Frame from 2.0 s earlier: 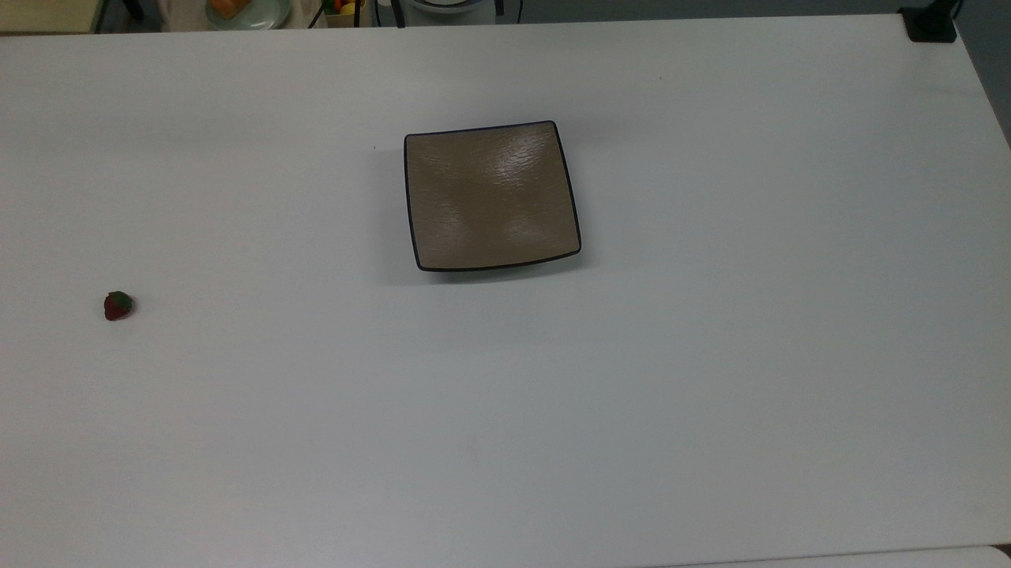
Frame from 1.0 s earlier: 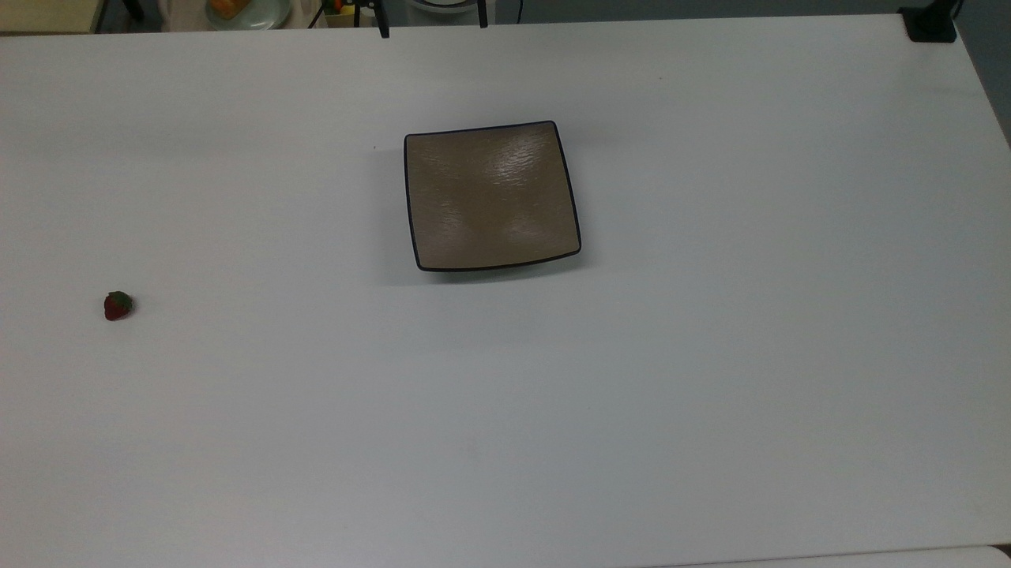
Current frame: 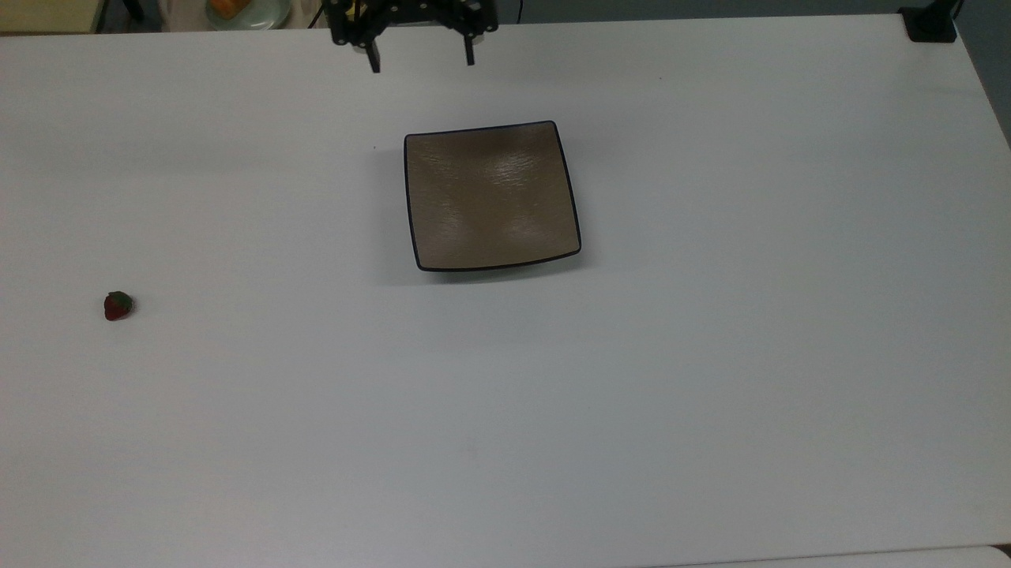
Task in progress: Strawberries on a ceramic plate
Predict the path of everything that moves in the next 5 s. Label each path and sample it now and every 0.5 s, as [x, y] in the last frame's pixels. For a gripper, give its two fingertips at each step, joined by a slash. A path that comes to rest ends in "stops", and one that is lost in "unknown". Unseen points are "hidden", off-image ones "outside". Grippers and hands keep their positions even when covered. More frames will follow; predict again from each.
red strawberry: [117, 306] [117, 306] [117, 306] [117, 306] [117, 306] [117, 306] [117, 306] [117, 306] [115, 305] [113, 278] [164, 193]
gripper: [379, 66]/[466, 59] [280, 78]/[366, 83] [168, 105]/[248, 122] [119, 167]/[189, 190] [92, 221]/[157, 248] [73, 261]/[135, 290] [82, 280]/[141, 308] [96, 298]/[147, 320] [108, 310]/[130, 319] [98, 290]/[121, 299] [149, 199]/[174, 207]

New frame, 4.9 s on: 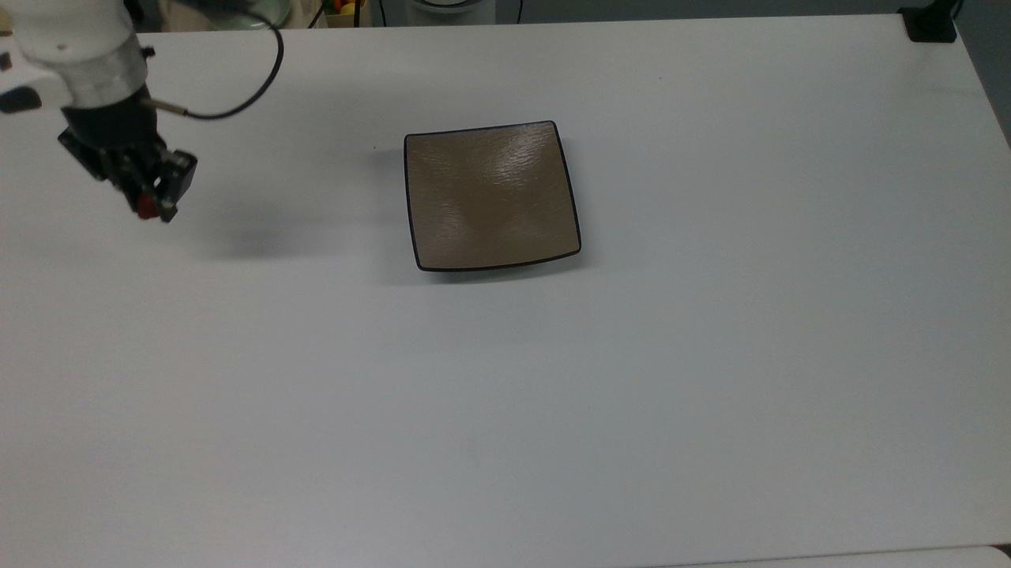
red strawberry: [150, 205] [249, 125] [374, 95] [459, 89] [471, 137] [477, 187] [478, 203] stops
gripper: [140, 213]/[165, 221] [245, 125]/[274, 129] [368, 90]/[398, 89] [450, 96]/[477, 90] [459, 142]/[484, 135] [466, 195]/[489, 189] [460, 210]/[496, 200] [451, 190]/[518, 173] [425, 65]/[509, 58] [389, 7]/[477, 7] [389, 8]/[477, 8]

